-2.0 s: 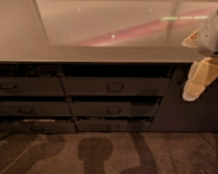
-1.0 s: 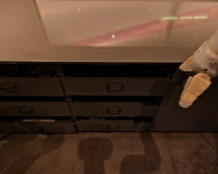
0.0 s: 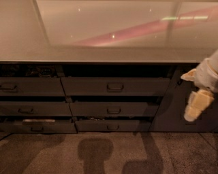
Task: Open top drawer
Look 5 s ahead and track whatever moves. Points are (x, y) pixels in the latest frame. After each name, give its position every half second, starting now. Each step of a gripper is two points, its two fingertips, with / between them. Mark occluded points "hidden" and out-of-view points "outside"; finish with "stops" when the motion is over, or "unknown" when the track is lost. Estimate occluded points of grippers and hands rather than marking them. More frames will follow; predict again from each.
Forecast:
robot gripper: (181, 77)/(188, 120) (184, 80)/(191, 130) (188, 82)/(195, 140) (185, 82)/(191, 130) (183, 83)/(187, 122) (183, 83)/(189, 123) (184, 85)/(196, 126) (184, 85)/(198, 129) (183, 85)/(200, 132) (183, 86)/(199, 135) (183, 88)/(199, 138)

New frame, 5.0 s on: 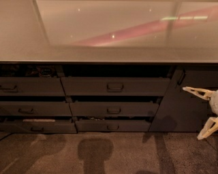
robot gripper: (183, 88)/(199, 138) (184, 80)/(196, 124) (184, 74)/(194, 114) (179, 72)/(189, 110) (163, 74)/(175, 111) (153, 79)/(169, 115) (152, 81)/(169, 119) (153, 82)/(169, 119) (154, 81)/(167, 119) (155, 80)/(165, 119) (155, 79)/(164, 119)

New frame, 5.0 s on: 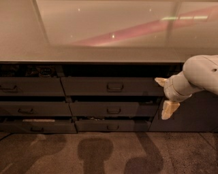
robot gripper: (155, 79)/(164, 119) (155, 76)/(164, 112) (156, 75)/(164, 108) (156, 75)/(164, 107) (158, 75)/(165, 105) (157, 76)/(165, 107) (158, 79)/(168, 112) (156, 79)/(168, 114) (156, 69)/(166, 103) stops

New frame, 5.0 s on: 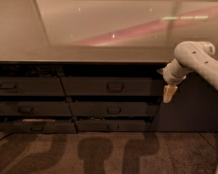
robot gripper: (157, 71)/(166, 102) (158, 71)/(166, 102) (156, 73)/(165, 103) (153, 74)/(163, 103) (150, 76)/(160, 103) (150, 76)/(158, 99) (150, 76)/(154, 92) (150, 76)/(153, 89) (150, 76)/(153, 89) (150, 77)/(153, 91) (151, 77)/(154, 91)

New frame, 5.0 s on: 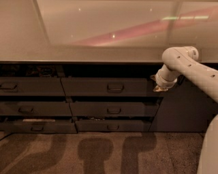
dark gray drawer with metal handle: (115, 84) (115, 84) (115, 85) (115, 86) (115, 86) (115, 87) (115, 87) (115, 87) stops
robot gripper: (151, 77)/(154, 91) (150, 78)/(153, 90) (151, 80)/(154, 88) (151, 81)/(154, 89) (151, 82)/(154, 90) (151, 82)/(155, 90) (152, 83)/(155, 91) (152, 83)/(155, 92) (152, 84)/(155, 92) (152, 85)/(156, 93) (154, 86)/(157, 94)

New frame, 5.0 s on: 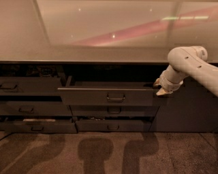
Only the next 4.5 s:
robot gripper: (154, 86)/(157, 94) (154, 86)/(157, 95) (154, 86)/(157, 95) (155, 87)/(158, 97) (155, 88)/(158, 97) (155, 88)/(158, 98) (155, 89)/(158, 98) (161, 90)/(163, 94) (165, 84)/(167, 89) (163, 85)/(166, 89)

